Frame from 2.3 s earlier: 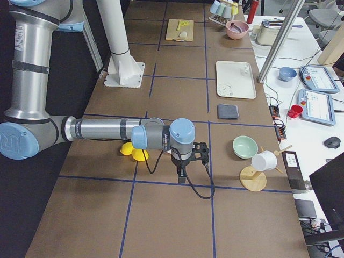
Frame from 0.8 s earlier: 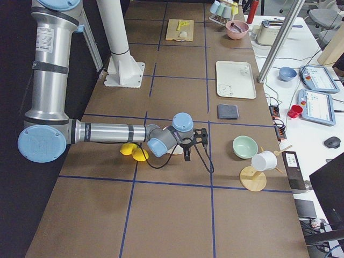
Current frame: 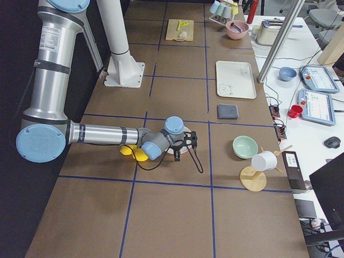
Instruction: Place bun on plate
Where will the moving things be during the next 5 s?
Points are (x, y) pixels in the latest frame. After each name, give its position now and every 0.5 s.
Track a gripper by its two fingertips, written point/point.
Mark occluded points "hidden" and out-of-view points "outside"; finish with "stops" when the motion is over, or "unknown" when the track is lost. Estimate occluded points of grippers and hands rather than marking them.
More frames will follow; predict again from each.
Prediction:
cream round plate: (178, 141) (180, 133) (181, 125) (183, 117) (190, 85) (189, 78) (186, 75) stops
robot's right gripper: (177, 146)/(177, 158) (176, 150)/(176, 155) (177, 148)/(177, 149) (187, 125)/(187, 126) (192, 95)/(192, 96) (187, 82)/(186, 82) (183, 82)/(183, 83) (186, 82)/(185, 87) (200, 84)/(198, 94) (204, 104)/(205, 116) (201, 134)/(206, 149)

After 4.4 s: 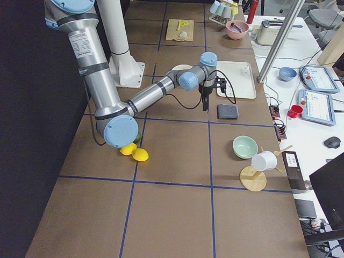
small white bun: (183, 35) (183, 35) (183, 35) (183, 35) (183, 35) (183, 35) (183, 35) (183, 35) (183, 35) (184, 34) (187, 41)
robot's left gripper: outside outside outside outside (198, 5)/(194, 9) (193, 20)/(191, 25) (187, 30)/(185, 35) (185, 32)/(183, 36) (184, 34)/(183, 36) (186, 34)/(186, 37) (188, 47)/(188, 49)
robot's right gripper: (204, 99)/(205, 110) (202, 130)/(206, 144) (191, 152)/(195, 169) (185, 156)/(188, 175) (185, 156)/(188, 175) (185, 155)/(188, 173) stops

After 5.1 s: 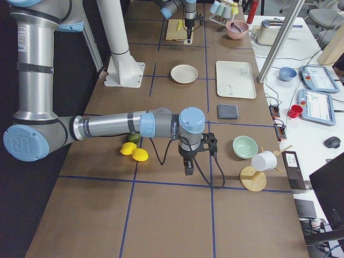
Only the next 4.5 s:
small white bun: (188, 42) (185, 65) (184, 73) stops
robot's left gripper: (188, 51)/(188, 54) (185, 68)/(186, 71) (184, 73)/(184, 77) (185, 66)/(186, 73) (192, 40)/(190, 46) (200, 10)/(196, 15) outside/(192, 2) outside/(188, 1) stops

